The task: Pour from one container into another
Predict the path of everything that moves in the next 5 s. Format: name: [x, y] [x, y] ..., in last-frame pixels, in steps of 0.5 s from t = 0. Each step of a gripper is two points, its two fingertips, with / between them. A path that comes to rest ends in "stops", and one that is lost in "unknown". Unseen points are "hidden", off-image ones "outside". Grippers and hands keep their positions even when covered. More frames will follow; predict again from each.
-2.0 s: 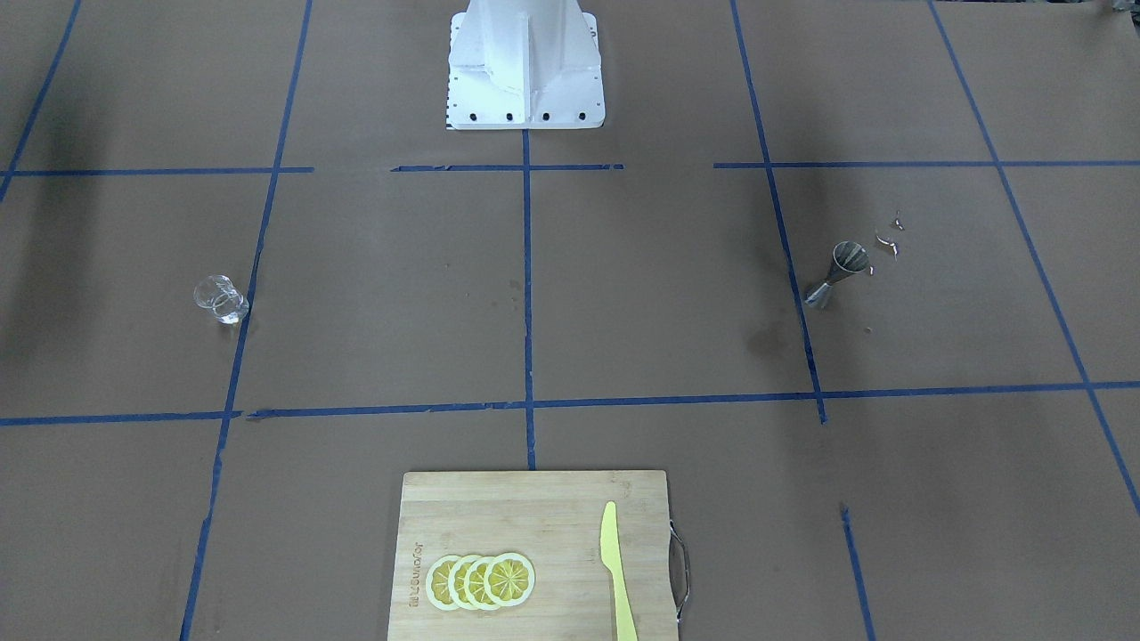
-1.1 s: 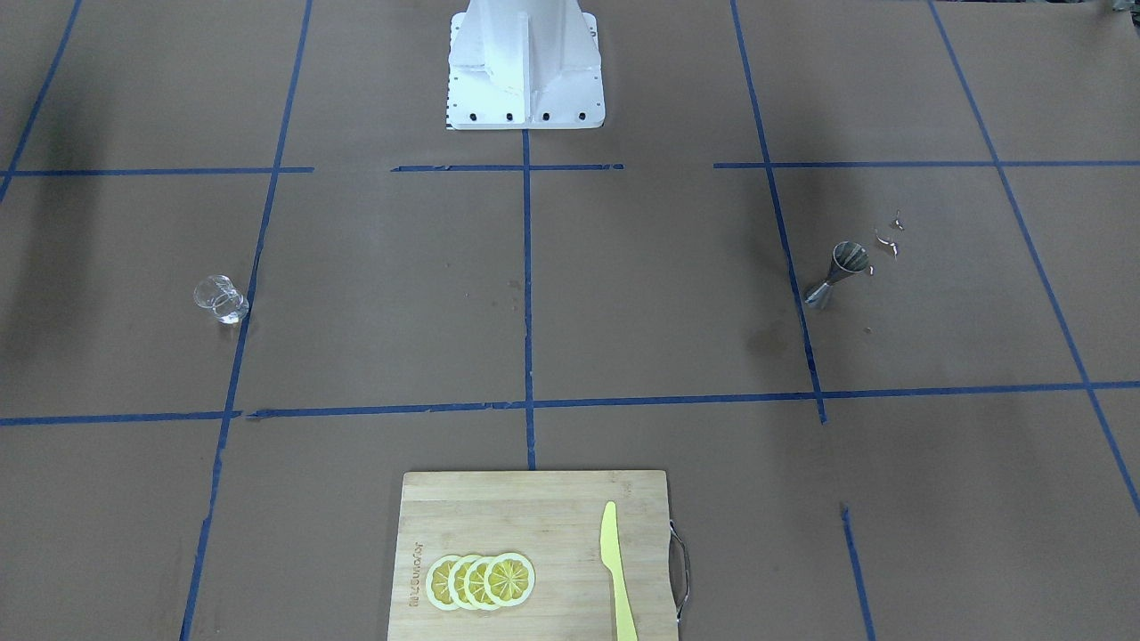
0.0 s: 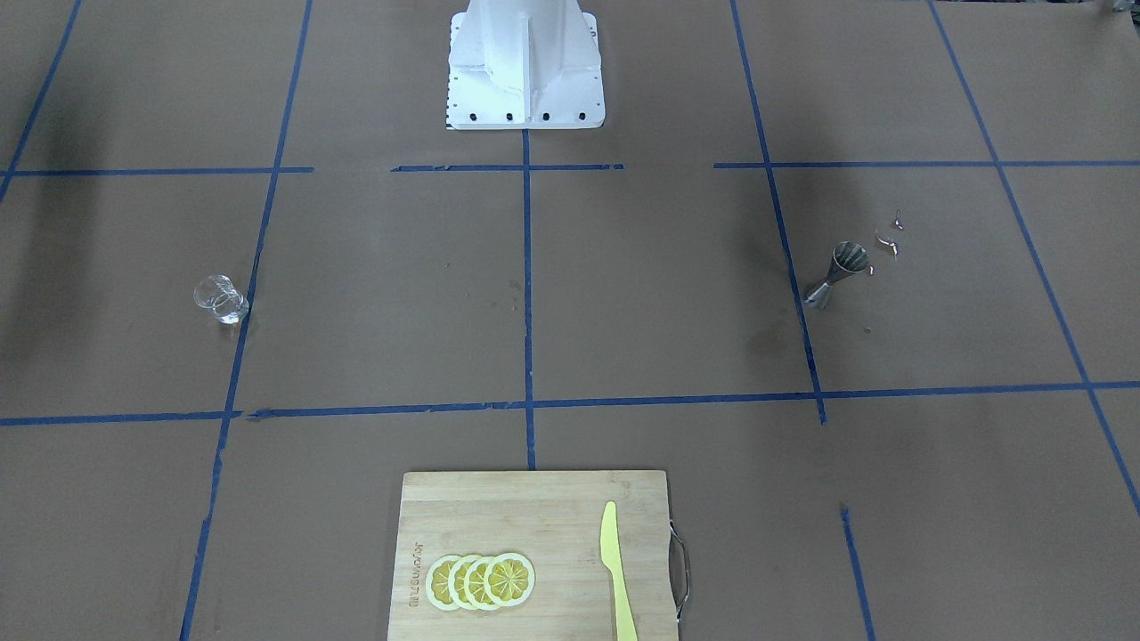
robot's left gripper: outside outside [1126, 227]/[1059, 204] [985, 248]/[920, 229] [900, 247]/[836, 237] [883, 239]/[824, 241] [895, 239]/[839, 244] [889, 245]/[830, 251] [870, 263]/[812, 270] [870, 273]/[813, 281] [866, 280]/[817, 286]

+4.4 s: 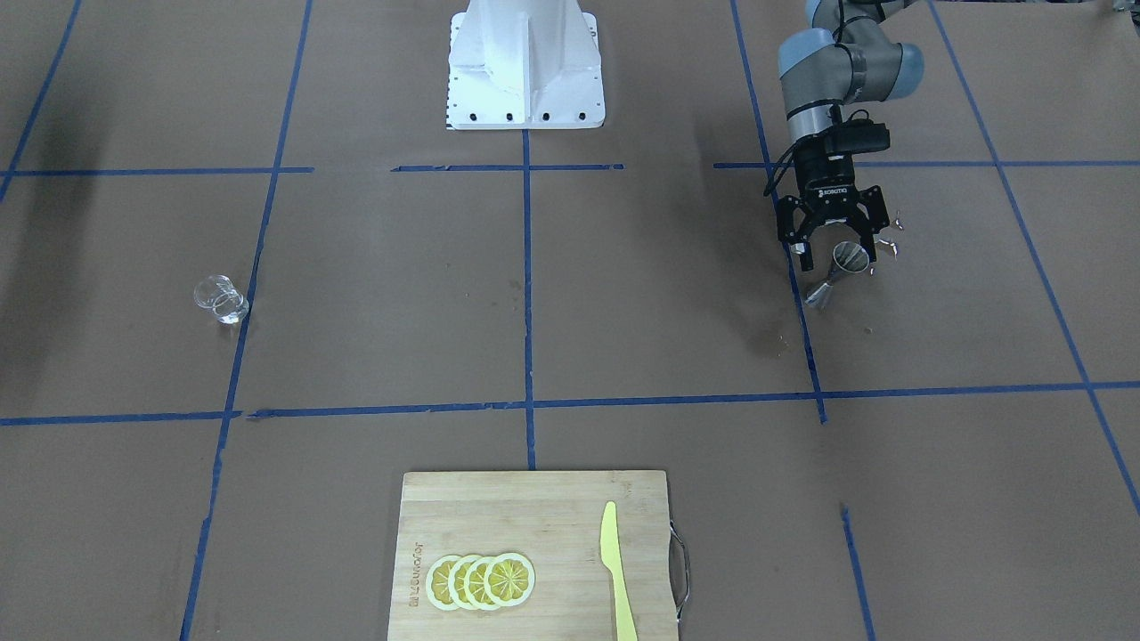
steel double-cone jigger: [837, 274] [837, 274] [837, 274] [837, 274] [837, 274] [839, 274] [839, 272] [834, 264] [828, 256] [812, 240] [737, 223]
robot's left gripper: [870, 273]/[813, 280] [867, 279]/[816, 285] [861, 282]/[820, 287] [855, 284]/[821, 288] [850, 285]/[821, 288] [842, 286]/[829, 288] [840, 284]/[827, 286] [836, 275]/[822, 276] [824, 268]/[809, 268] [812, 256]/[797, 255] [742, 240]/[727, 238]
robot's right gripper: outside outside outside outside outside outside outside outside outside outside [67, 233]/[4, 261]

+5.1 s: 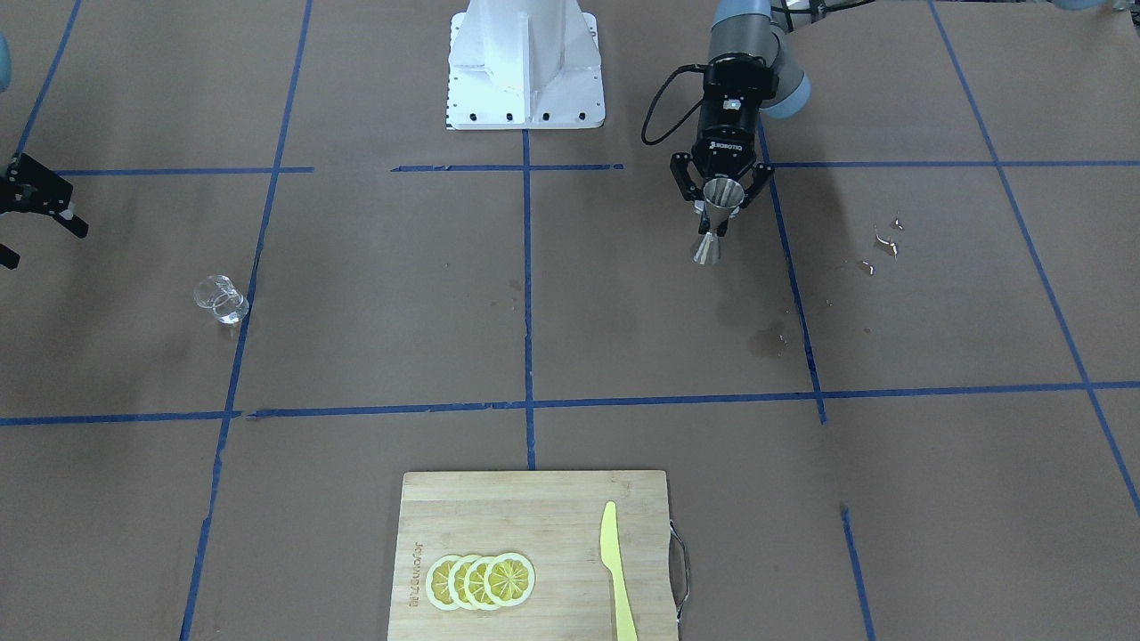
steel double-cone jigger: [716, 219] [672, 213] [627, 208] [602, 205] stops
robot's left gripper: [719, 235]/[704, 233] [645, 229]/[631, 224] [608, 224]/[595, 217] stops
robot's right gripper: [82, 235]/[19, 265] [142, 242]/[78, 272] [182, 237]/[117, 260] [221, 237]/[152, 251] [257, 245]/[192, 253] [272, 273]/[210, 278] [281, 287]/[221, 290] [271, 294]/[211, 296] [261, 301]/[204, 302] stops

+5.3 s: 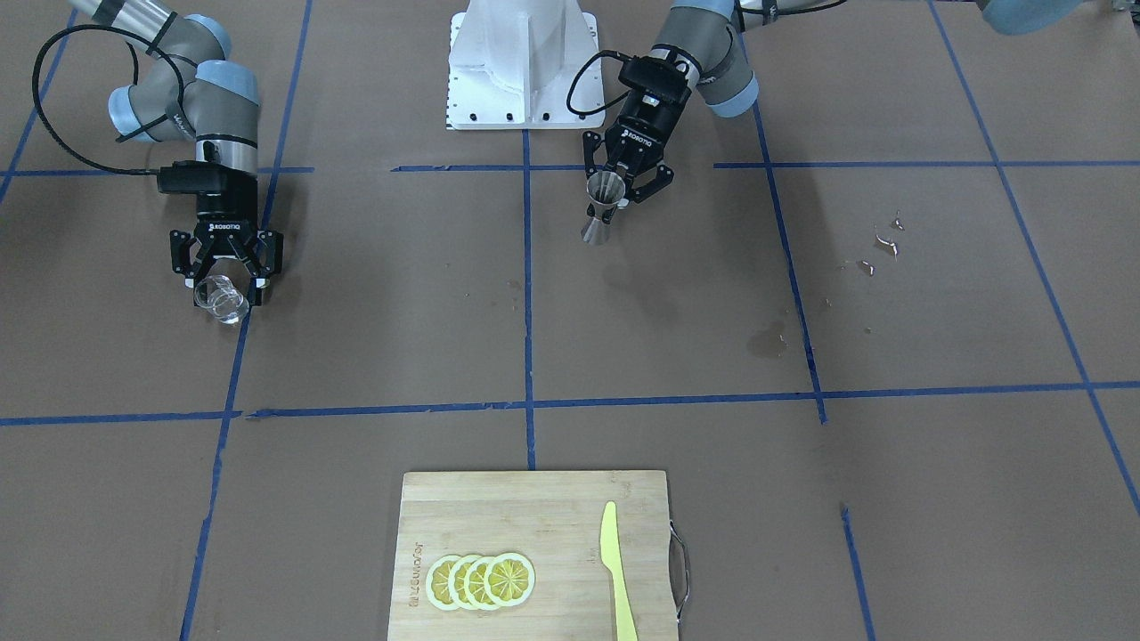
steel double-cone jigger: [600, 205] [600, 205] [597, 204] [593, 203] [588, 205] [580, 210] [573, 215] [550, 219] [543, 218] [536, 216] [528, 215]
small clear glass cup: [221, 299] [224, 299] [265, 283] [311, 264] [357, 239] [401, 198] [444, 158] [458, 151] [471, 155] [481, 163] [491, 171]
robot's left gripper: [603, 223]/[590, 216] [604, 223]/[591, 216] [603, 222]/[590, 216] [601, 221]/[587, 214] [589, 221]/[576, 215] [587, 231]/[574, 225] [575, 233]/[562, 228] [552, 236]/[539, 230] [546, 235]/[533, 229] [536, 231]/[523, 225] [528, 229]/[515, 222]
robot's right gripper: [253, 309]/[201, 310] [244, 314]/[209, 314] [249, 309]/[215, 309] [300, 290]/[264, 294] [384, 247]/[348, 255] [432, 191]/[394, 200] [466, 166]/[426, 174] [477, 159]/[438, 167] [490, 166]/[452, 173] [498, 170]/[461, 175] [505, 183]/[470, 187]

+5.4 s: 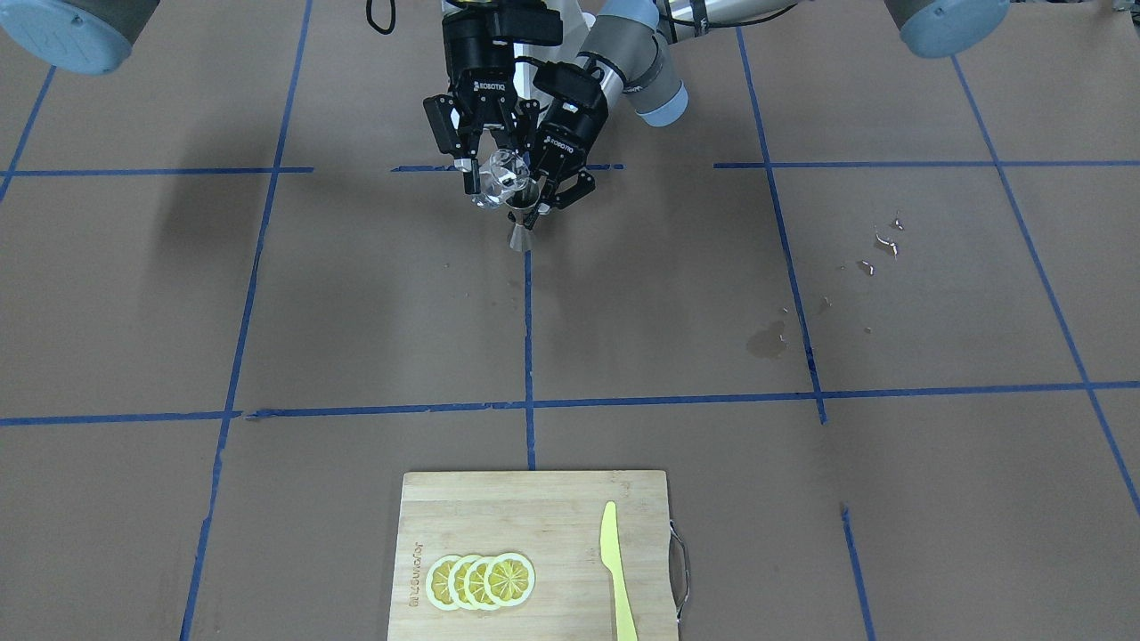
small clear glass cup: [499, 178] [497, 176] [495, 174] [492, 168] [490, 160] [491, 160] [489, 161] [485, 161] [478, 158] stops
robot's right gripper: [508, 191]/[474, 193] [500, 191]/[469, 189] [497, 188]/[467, 185] [496, 178]/[468, 174] [492, 176]/[466, 171] [491, 176]/[469, 170] [487, 177]/[467, 169] [478, 176]/[461, 166] [471, 171]/[456, 160] stops

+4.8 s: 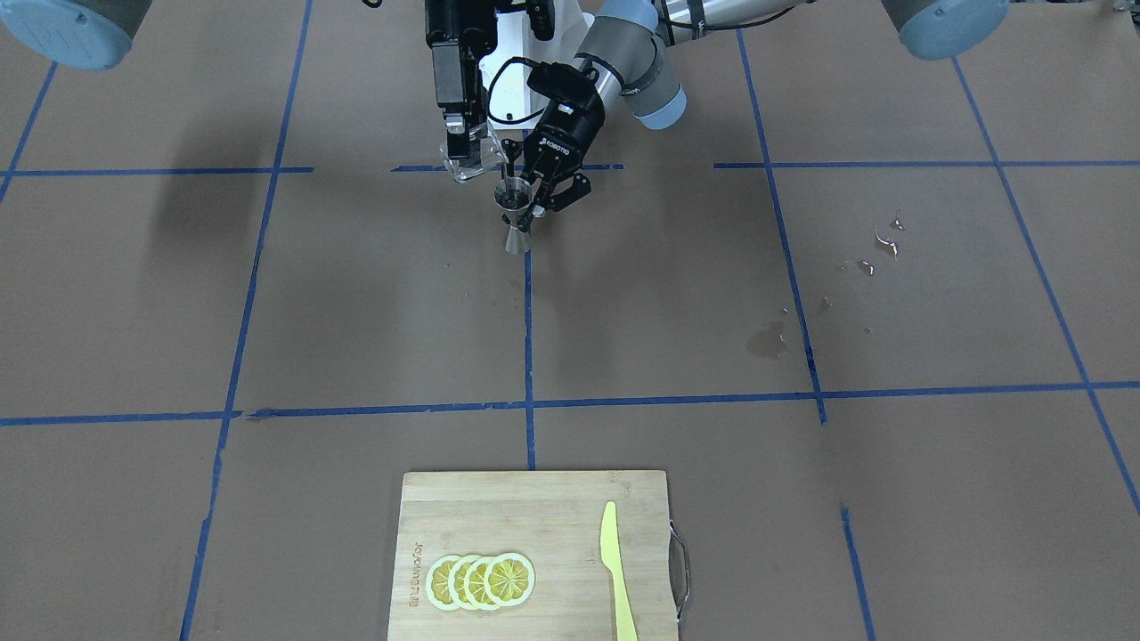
steel double-cone jigger: [515, 214] [515, 214] [515, 214] [521, 208] [530, 201] [601, 216] [709, 230] [843, 242] [937, 252] [941, 254] [946, 256]
small clear glass cup: [474, 157] [474, 157] [474, 157] [466, 148] [455, 136] [404, 153] [365, 168] [336, 181] [316, 190] stops
robot's left gripper: [519, 230]/[506, 224] [518, 230]/[506, 223] [519, 230]/[506, 224] [519, 229]/[507, 222] [534, 221]/[520, 214] [605, 233]/[591, 226] [742, 256]/[727, 251] [887, 270]/[871, 267] [943, 267]/[929, 264] stops
robot's right gripper: [468, 169]/[457, 157] [467, 170]/[456, 158] [468, 170]/[457, 158] [472, 169]/[453, 159] [464, 153]/[427, 150] [420, 165]/[377, 168] [352, 193]/[311, 197] [336, 204]/[296, 208] stops

